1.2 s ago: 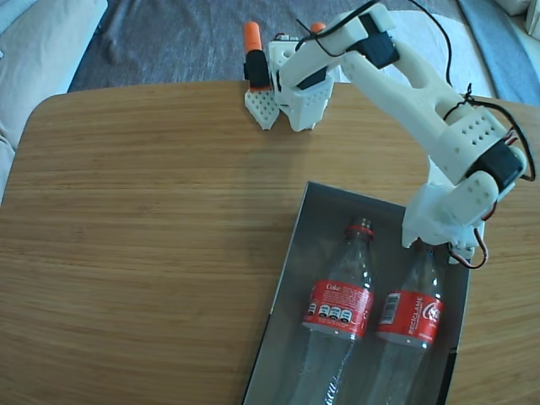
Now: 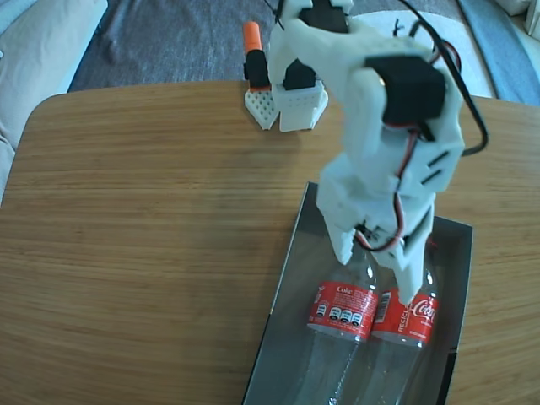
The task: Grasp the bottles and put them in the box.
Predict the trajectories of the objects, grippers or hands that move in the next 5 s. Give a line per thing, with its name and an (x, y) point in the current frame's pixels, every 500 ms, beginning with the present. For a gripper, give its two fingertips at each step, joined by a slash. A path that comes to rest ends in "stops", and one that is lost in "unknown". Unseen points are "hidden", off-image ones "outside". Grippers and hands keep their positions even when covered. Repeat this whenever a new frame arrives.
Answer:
gripper: (347, 264)/(396, 299) (289, 222)/(327, 264) (261, 209)/(266, 222) (249, 189)/(249, 199) (255, 177)/(254, 177) (259, 174)/(258, 174) (257, 172)/(257, 172) (259, 173)/(259, 173) (261, 176)/(261, 176) stops

